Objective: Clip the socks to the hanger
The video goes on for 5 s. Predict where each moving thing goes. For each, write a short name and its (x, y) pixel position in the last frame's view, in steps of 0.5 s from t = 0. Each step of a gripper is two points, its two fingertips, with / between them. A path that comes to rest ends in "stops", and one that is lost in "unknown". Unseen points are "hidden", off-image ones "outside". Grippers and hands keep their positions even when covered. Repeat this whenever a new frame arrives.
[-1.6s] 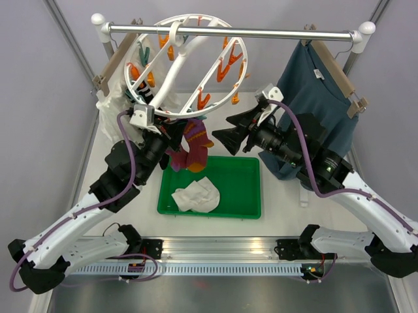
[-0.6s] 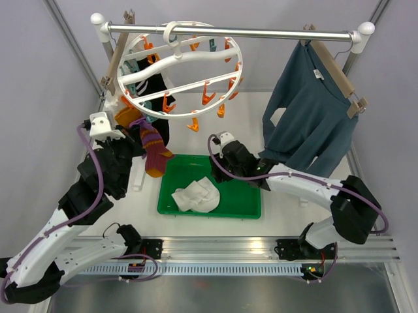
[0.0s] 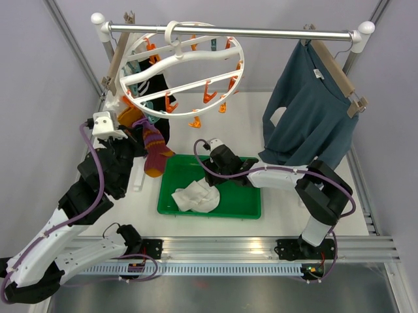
white sock: (204, 194) (204, 194) (207, 193) (218, 182) (228, 165) (231, 158) stops
white sock: (191, 197) (191, 197) (191, 196) (195, 192) (197, 188) stops
white round clip hanger: (182, 70) (182, 70) (184, 70) (188, 70) (191, 71) (189, 65) stops
purple and maroon striped sock: (154, 147) (157, 149) (160, 150) (166, 151) (176, 155) (202, 156) (211, 141) (211, 145) (210, 150) stops
robot's left gripper: (141, 125)/(141, 125) (147, 127)/(147, 127) (146, 128)/(146, 128) (157, 126)/(157, 126) (170, 125)/(170, 125) (179, 132)/(181, 134) (192, 143)/(196, 150) (210, 142)/(215, 151) (218, 140)/(222, 150) (220, 138)/(224, 149) (218, 134)/(225, 152)
robot's right gripper: (207, 180)/(216, 175) (205, 184)/(213, 180) (208, 180)/(208, 180) (219, 159)/(219, 159) (232, 146)/(232, 146) (234, 142)/(234, 142) (235, 137)/(235, 137) stops

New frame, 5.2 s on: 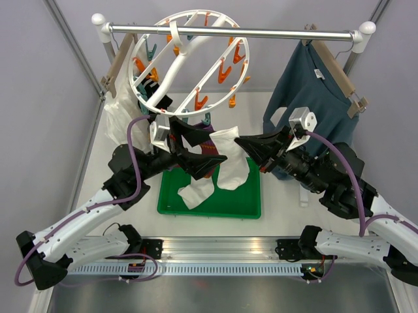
white sock: (231, 158) (227, 160) (226, 159) (225, 147) (210, 140) (190, 142) (183, 143) (181, 143) (181, 143) (183, 144) (196, 151)
purple and maroon striped sock: (208, 149) (209, 147) (207, 148) (209, 149) (194, 139) (170, 144) (164, 143) (163, 143) (163, 143) (165, 144) (172, 145)
robot's left gripper: (218, 133)/(226, 155) (224, 135)/(229, 157) (229, 146)/(229, 146) (230, 133)/(230, 133) (211, 120)/(211, 120) (183, 117)/(183, 117) (175, 118)/(175, 118) (174, 118)/(174, 118) (174, 118)/(174, 118) (179, 120)/(179, 120) (193, 131)/(193, 131)
robot's right gripper: (236, 137)/(236, 137) (233, 138)/(233, 138) (233, 137)/(233, 137) (230, 129)/(244, 119) (235, 120)/(254, 112) (222, 130)/(238, 116) (208, 128)/(222, 112) (204, 118)/(217, 101) (205, 115)/(212, 105) stops

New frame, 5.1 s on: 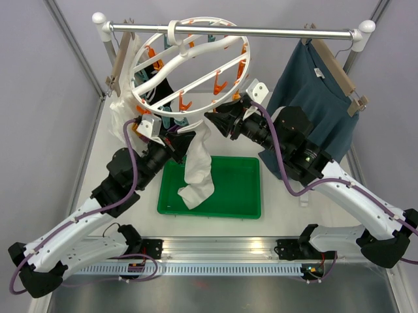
purple and maroon striped sock: (172, 145) (180, 145) (182, 145) (182, 145) (182, 145) (182, 145) (182, 145) (183, 145) (187, 147) stops
robot's left gripper: (194, 131)/(194, 131) (198, 130)/(198, 130) (199, 127)/(199, 127) (199, 127)/(199, 127) (199, 127)/(199, 127) (199, 127)/(199, 127) (200, 128)/(200, 128) (200, 128)/(200, 128) (205, 130)/(205, 130) stops
robot's right gripper: (207, 112)/(212, 106) (208, 112)/(213, 106) (210, 115)/(220, 103) (212, 119)/(226, 104) (205, 121)/(221, 105) (205, 115)/(222, 101) (204, 114)/(221, 99) (211, 106)/(216, 102) (208, 108)/(213, 104) (205, 110)/(210, 106) (204, 110)/(209, 105)

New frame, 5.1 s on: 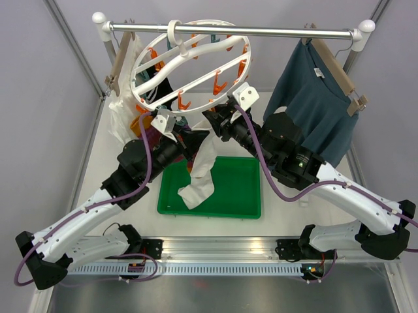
white sock: (204, 149) (206, 149) (205, 149) (199, 149) (176, 149) (158, 150) (151, 153) (147, 155) (148, 155) (160, 153) (179, 155)
white sock: (197, 188) (197, 188) (197, 188) (197, 188) (197, 188) (197, 188) (197, 189) (198, 189) (200, 190) (211, 177) (230, 154)
white round clip hanger: (191, 67) (191, 67) (191, 67) (188, 65) (186, 66) (182, 70) (181, 71) (180, 72) (181, 71) (183, 71) (184, 70)
purple and maroon striped sock: (187, 149) (188, 148) (188, 149) (182, 148) (159, 138) (153, 136) (151, 135) (150, 134) (150, 134) (153, 136) (160, 143)
robot's left gripper: (208, 130)/(208, 130) (209, 129)/(209, 129) (208, 129)/(208, 129) (196, 123)/(196, 123) (172, 122)/(172, 122) (150, 123)/(150, 123) (139, 126)/(139, 126) (138, 126)/(138, 126) (141, 126)/(141, 126) (155, 126)/(156, 126) (173, 129)/(178, 131)
robot's right gripper: (204, 110)/(209, 105) (204, 109)/(209, 105) (204, 111)/(209, 107) (207, 120)/(222, 107) (219, 134)/(235, 121) (205, 165)/(218, 153) (201, 178)/(214, 170) (202, 174)/(215, 169) (208, 173)/(209, 173) (219, 159)/(219, 159) (235, 143)/(235, 143)

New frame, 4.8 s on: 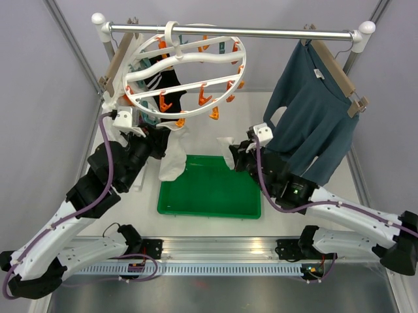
white sock: (173, 153) (190, 159) (204, 162) (195, 151) (195, 153) (198, 153) (197, 151) (196, 151) stops
white sock: (229, 153) (231, 156) (233, 155) (232, 156) (229, 157) (226, 157) (222, 156) (216, 154) (209, 151) (206, 149) (205, 149)
purple and maroon striped sock: (155, 139) (169, 151) stops
robot's left gripper: (165, 126)/(169, 126) (187, 139)/(194, 144) (203, 144)/(208, 156) (180, 138)/(190, 151) (205, 139)/(213, 153) (214, 135)/(222, 149) (223, 141)/(223, 141) (215, 133)/(215, 133) (209, 135)/(209, 135) (205, 135)/(205, 135) (205, 135)/(205, 135)
robot's right gripper: (231, 146)/(231, 146) (236, 141)/(236, 141) (237, 140)/(237, 140) (237, 139)/(237, 139) (236, 140)/(236, 140) (232, 140)/(232, 140) (229, 140)/(230, 139) (230, 133)/(245, 121) (220, 123)/(234, 108) (214, 118)/(226, 102) (212, 116)/(221, 103)

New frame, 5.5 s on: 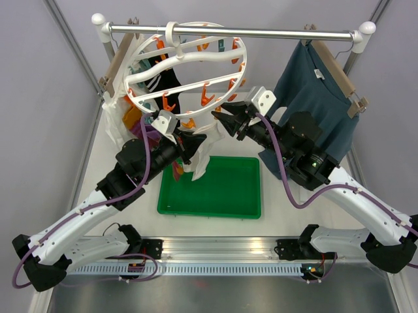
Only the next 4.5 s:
robot's left gripper: (205, 135)/(205, 135) (208, 135)/(208, 135) (209, 132)/(209, 132) (208, 128)/(208, 128) (209, 129)/(209, 129) (210, 129)/(210, 129) (210, 129)/(210, 129) (211, 126)/(211, 126) stops

